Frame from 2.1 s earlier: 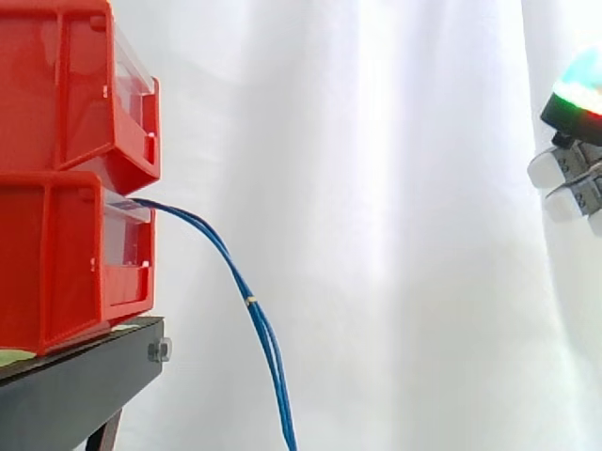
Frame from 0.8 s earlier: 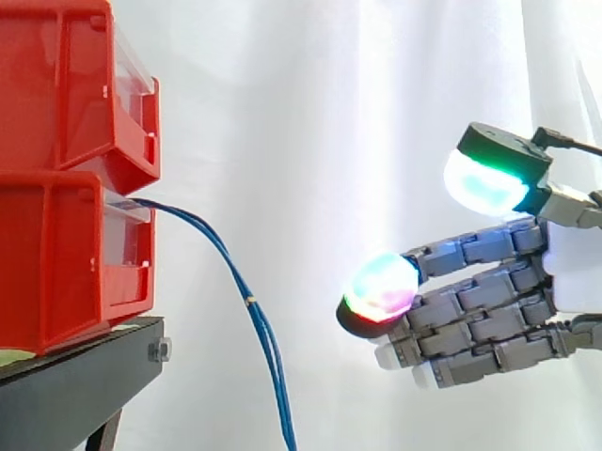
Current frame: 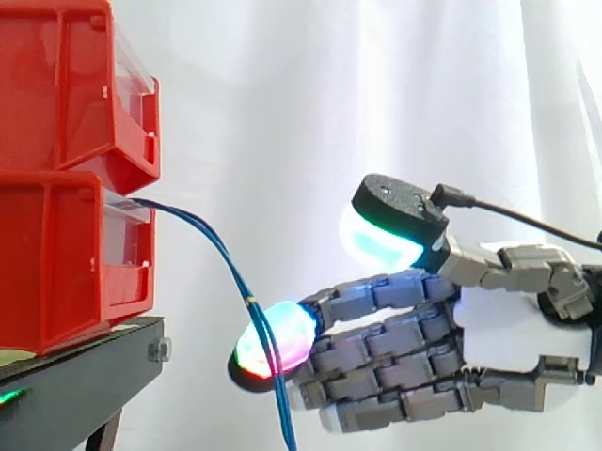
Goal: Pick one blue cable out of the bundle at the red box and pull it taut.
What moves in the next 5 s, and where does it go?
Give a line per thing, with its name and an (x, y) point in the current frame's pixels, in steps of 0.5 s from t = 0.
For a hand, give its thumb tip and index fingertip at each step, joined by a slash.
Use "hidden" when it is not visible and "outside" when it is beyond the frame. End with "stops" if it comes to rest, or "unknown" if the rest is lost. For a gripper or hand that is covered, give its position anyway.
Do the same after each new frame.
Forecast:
five-fingered robot hand: (360, 241)/(261, 354) (323, 318)/(211, 436) (308, 294)/(213, 413) (287, 288)/(208, 389) (268, 283)/(203, 366) (257, 279)/(196, 352) (253, 276)/(193, 346) (259, 276)/(198, 353) (261, 287)/(205, 360) (260, 294)/(207, 362) (258, 285)/(206, 353)

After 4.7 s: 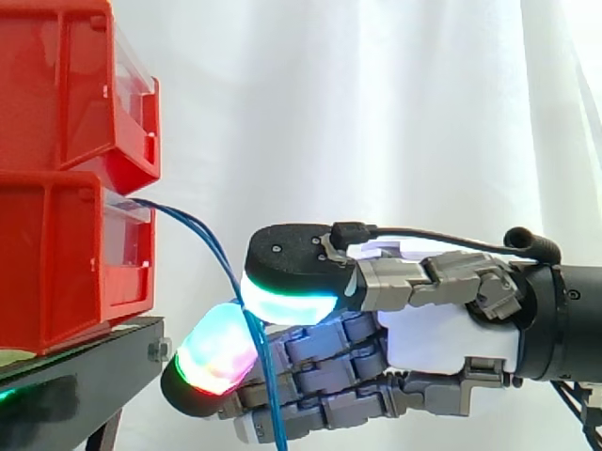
blue cable with tape marker: (242, 300) (245, 298) (247, 298) (255, 295) (266, 289) (285, 280) (304, 271) (321, 263) (328, 260) (334, 257) (343, 250)
blue cable: (241, 300) (245, 298) (246, 298) (254, 295) (265, 289) (284, 280) (303, 271) (319, 263) (325, 259) (331, 255) (339, 248)
blue cable: (240, 302) (244, 300) (245, 300) (253, 297) (263, 292) (283, 283) (302, 273) (318, 265) (324, 262) (330, 259) (338, 251)
five-fingered robot hand: (260, 296)/(208, 362) (257, 277)/(204, 348) (255, 283)/(204, 346) (259, 281)/(210, 337) (268, 278)/(220, 326) (290, 270)/(239, 311) (313, 262)/(258, 296) (331, 251)/(275, 283) (328, 229)/(286, 282) (325, 207)/(297, 280) (327, 209)/(304, 269)

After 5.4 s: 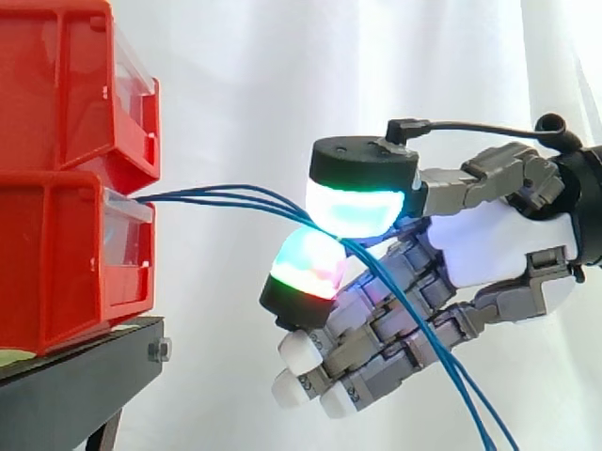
blue cable with tape marker: (350, 244) (349, 242) (346, 240) (349, 237) (351, 234) (353, 232) (355, 231) (354, 228) (352, 225) stops
blue cable: (346, 242) (345, 239) (342, 235) (345, 233) (347, 231) (349, 229) (352, 226) (350, 223) (347, 219) (343, 215) (342, 214)
blue cable: (345, 245) (341, 241) (340, 238) (342, 236) (345, 234) (348, 232) (351, 232) (330, 245) (293, 268) (256, 291) (241, 301)
five-fingered robot hand: (329, 210)/(309, 259) (327, 197)/(309, 255) (323, 179)/(309, 254) (340, 201)/(313, 251) (358, 224)/(316, 248) (355, 222)/(318, 246) (339, 203)/(320, 245) (331, 191)/(318, 242) (327, 182)/(315, 239) (324, 174)/(311, 235) (323, 175)/(311, 234)

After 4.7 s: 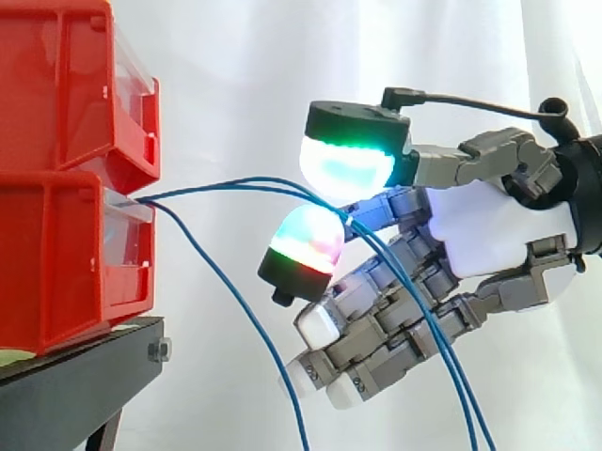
blue cable: (341, 213) (343, 215) (344, 217) (343, 213) (338, 210) (339, 211) (340, 211) (337, 210) (333, 207) (329, 207) (325, 208)
blue cable: (241, 301) (242, 301) (243, 302) (240, 301) (233, 303) (234, 303) (232, 304) (227, 306) (222, 307) (216, 307) (210, 308)
five-fingered robot hand: (323, 171)/(309, 234) (324, 177)/(311, 234) (325, 183)/(313, 233) (327, 181)/(314, 232) (348, 197)/(314, 230) (329, 185)/(314, 232) (322, 180)/(314, 233) (328, 175)/(313, 231) (326, 165)/(312, 229) (331, 176)/(310, 228) (337, 187)/(309, 227)

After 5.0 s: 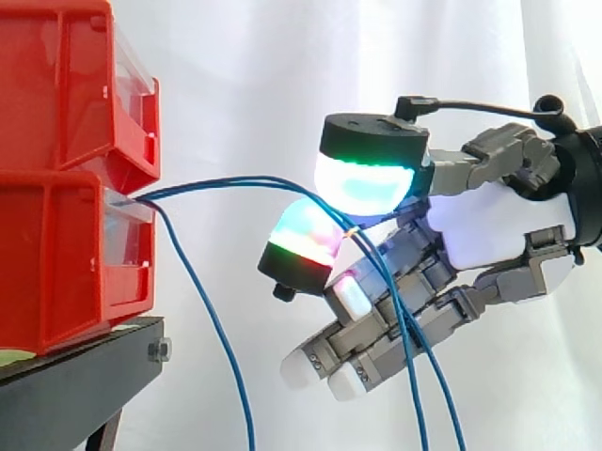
blue cable with tape marker: (338, 221) (341, 223) (344, 225) (345, 225) (346, 224) (346, 223) (344, 222) (343, 221) (344, 216) (352, 198) (349, 168)
blue cable: (325, 208) (329, 210) (332, 212) (334, 213) (336, 214) (336, 214) (336, 214) (335, 212) (334, 207) (337, 185) (338, 160)
blue cable: (210, 308) (211, 309) (211, 310) (205, 312) (199, 313) stops
five-fingered robot hand: (337, 187)/(309, 227) (332, 186)/(310, 228) (329, 186)/(311, 230) (338, 189)/(317, 233) (347, 192)/(322, 236) (351, 195)/(325, 238) (350, 196)/(325, 238) (350, 195)/(324, 237) (347, 190)/(322, 231) (343, 162)/(316, 203) (335, 129)/(310, 176)

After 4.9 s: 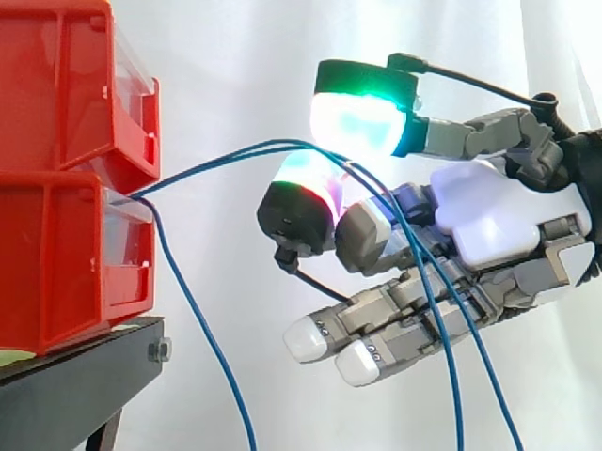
blue cable with tape marker: (349, 167) (352, 169) (354, 171) (356, 177) (357, 181) (351, 192) (344, 206) (339, 213) (336, 214) (343, 215) (374, 215)
blue cable: (334, 157) (354, 170) (375, 183) (380, 191) (380, 195) (354, 196) (291, 242) (256, 267) (249, 271) (252, 272) (235, 276)
blue cable: (198, 314) (203, 313) (209, 311) (210, 311) (207, 311) (201, 312) stops
five-fingered robot hand: (335, 129)/(309, 175) (337, 131)/(311, 179) (338, 133)/(312, 182) (341, 130)/(308, 189) (330, 130)/(307, 191) (335, 144)/(310, 201) (340, 171)/(312, 217) (338, 173)/(312, 227) (332, 159)/(312, 230) (328, 150)/(312, 229) (324, 140)/(310, 217)

